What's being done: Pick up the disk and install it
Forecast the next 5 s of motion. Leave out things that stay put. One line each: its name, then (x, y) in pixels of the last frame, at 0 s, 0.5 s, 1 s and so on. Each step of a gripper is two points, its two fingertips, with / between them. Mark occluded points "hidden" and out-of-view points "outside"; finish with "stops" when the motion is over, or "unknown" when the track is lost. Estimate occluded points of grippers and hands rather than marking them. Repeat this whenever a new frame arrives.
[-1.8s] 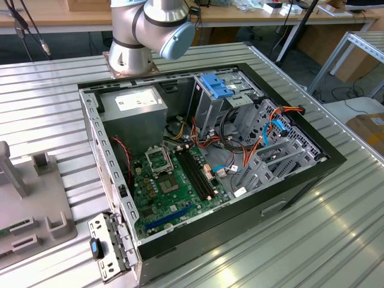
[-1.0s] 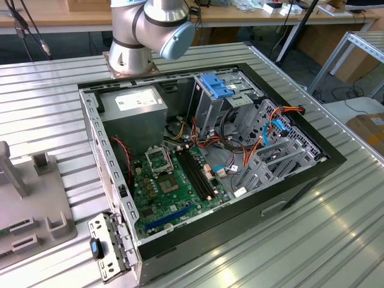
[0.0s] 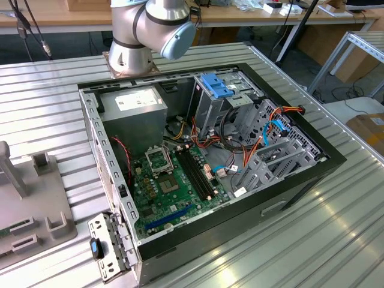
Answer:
hard disk in blue caddy: hidden hidden hidden hidden hidden (2, 65) (5, 49) (9, 41) (14, 39) (19, 39) (24, 38)

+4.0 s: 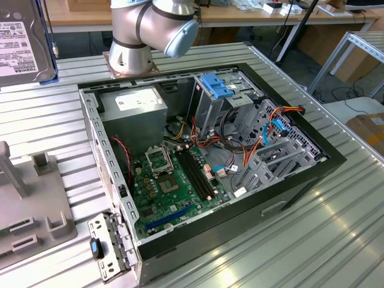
hard disk in blue caddy: (14, 39) (19, 39) (24, 38) (29, 38) (36, 37) (46, 37) (56, 36) (66, 36) (76, 35) (86, 35) (93, 37)
gripper: outside outside outside outside outside/(10, 2) outside/(23, 2) outside/(35, 2) outside/(41, 3) outside/(51, 3) outside/(67, 4) outside/(72, 9)

